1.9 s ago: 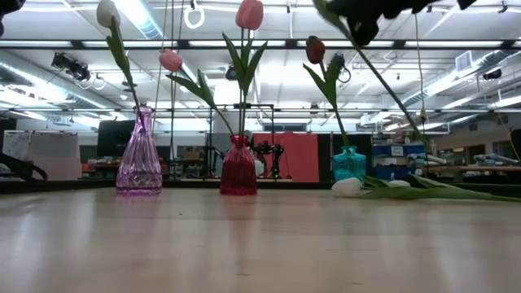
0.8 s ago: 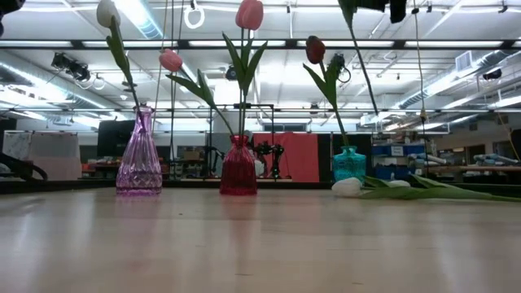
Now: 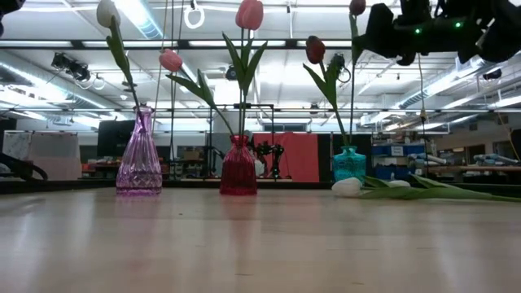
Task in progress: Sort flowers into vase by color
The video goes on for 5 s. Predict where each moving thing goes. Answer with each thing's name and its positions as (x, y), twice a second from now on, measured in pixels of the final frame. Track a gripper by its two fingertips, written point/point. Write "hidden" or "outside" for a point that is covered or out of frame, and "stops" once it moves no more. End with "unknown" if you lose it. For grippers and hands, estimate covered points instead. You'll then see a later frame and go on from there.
dark red tulip: (356, 55) (354, 59) (344, 81) (348, 86) (346, 88) (340, 88) stops
white tulip: (452, 190) (452, 190) (452, 190) (452, 190) (452, 190) (452, 190) (452, 190) (452, 190) (441, 182) (413, 162) (336, 118)
white tulip: (414, 193) (414, 193) (414, 193) (414, 193) (414, 193) (414, 193) (414, 193) (414, 193) (410, 193) (401, 193) (399, 193)
robot's left gripper: outside outside outside outside outside outside (99, 19)/outside (71, 11)/outside (44, 23)/outside (51, 21)/outside (63, 12)/outside
robot's right gripper: (353, 41)/(353, 41) (352, 45)/(352, 45) (339, 69)/(339, 69) (343, 91)/(347, 92) (352, 81)/(357, 85) (410, 135)/(413, 139) (513, 181)/(512, 180) (489, 193)/(489, 189) (477, 204)/(478, 201) (462, 183)/(462, 183) outside

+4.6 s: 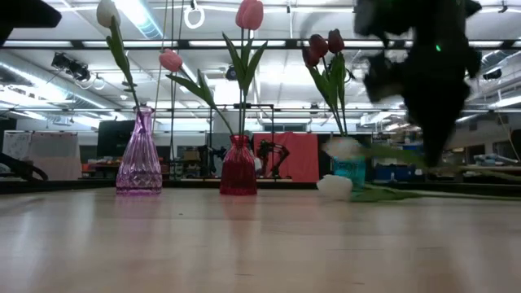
white tulip: (407, 158) (319, 109) (231, 59) (142, 10) (152, 26) (160, 43) (158, 62) (156, 63) stops
white tulip: (125, 67) (125, 67) (125, 67) (125, 67) (128, 69) (133, 71) (147, 72) stops
purple glass vase: (140, 158) (140, 158) (140, 158) (140, 158) (140, 158) (144, 158) (160, 159) stops
robot's left gripper: (58, 19)/outside (64, 11)/outside outside outside outside outside outside outside outside outside outside
robot's right gripper: (438, 166)/(438, 167) outside outside outside outside (162, 44)/(163, 44) (158, 57)/(162, 59) (160, 57)/(170, 63) (182, 41)/(188, 47) (296, 112)/(295, 115) (419, 178)/(418, 177)

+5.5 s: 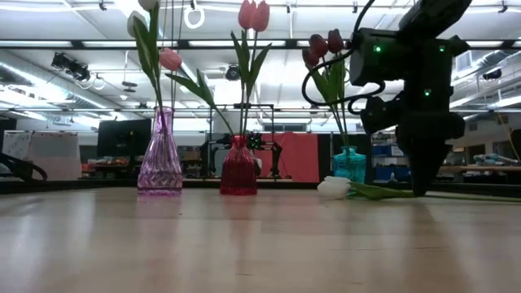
white tulip: (399, 193) (330, 117) (262, 42) (188, 4) (168, 15) (169, 34) (167, 60) stops
robot's right gripper: (419, 195)/(418, 194) (420, 201)/(420, 201) (265, 58)/(265, 58) outside outside (167, 16)/(168, 17) (167, 37)/(176, 43) outside outside outside (349, 11)/(346, 22)

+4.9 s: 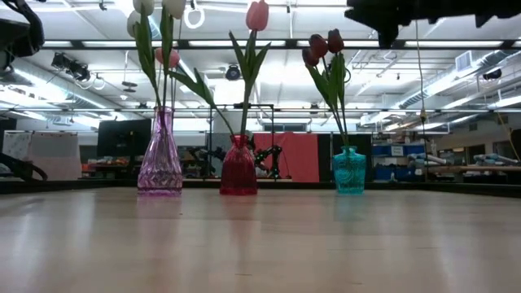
robot's left gripper: outside (93, 21)/(87, 5) (94, 33)/(88, 17) (97, 45)/(91, 31) (97, 57)/(94, 41) outside outside outside outside outside outside
robot's right gripper: (346, 2)/(344, 12) (349, 27)/(345, 38) (353, 31)/(348, 41) (359, 33)/(352, 43) (347, 22)/(338, 33) outside (330, 25)/(332, 33) outside outside outside (424, 1)/(416, 10)

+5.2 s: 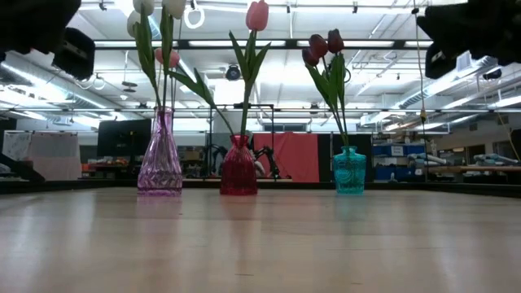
robot's left gripper: (76, 2)/outside (115, 31)/(115, 31) (134, 72)/(133, 72) stops
robot's right gripper: (423, 14)/(416, 22) (411, 39)/(406, 45) (401, 56)/(396, 61) (393, 68)/(392, 73) stops

